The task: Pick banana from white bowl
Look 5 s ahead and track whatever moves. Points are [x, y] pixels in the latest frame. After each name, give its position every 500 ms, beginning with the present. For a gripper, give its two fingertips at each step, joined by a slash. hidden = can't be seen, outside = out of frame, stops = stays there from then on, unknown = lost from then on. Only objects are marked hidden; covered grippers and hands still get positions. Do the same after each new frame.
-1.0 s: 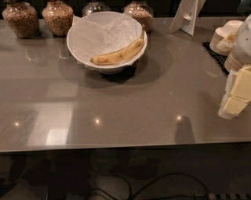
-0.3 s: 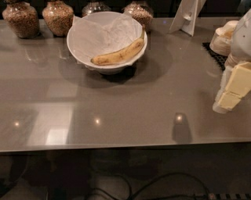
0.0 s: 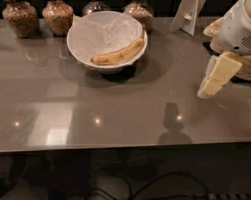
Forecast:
robot gripper: [204, 95]/[205, 32] [176, 73]/[180, 17] [147, 56]/[151, 7] [147, 55]/[150, 6] [141, 53]/[141, 4] [134, 50]/[130, 8] [127, 49]/[124, 27] [123, 56]/[121, 37] [119, 62]/[117, 43] [119, 63]/[116, 47] [119, 63]/[116, 50]

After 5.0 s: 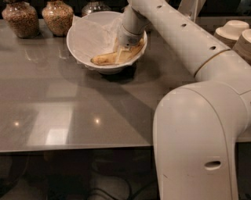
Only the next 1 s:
yellow banana: [121, 54] [123, 53] [127, 47]
robot gripper: [119, 63]/[116, 50] [122, 62]/[118, 49] [125, 57]/[121, 43]

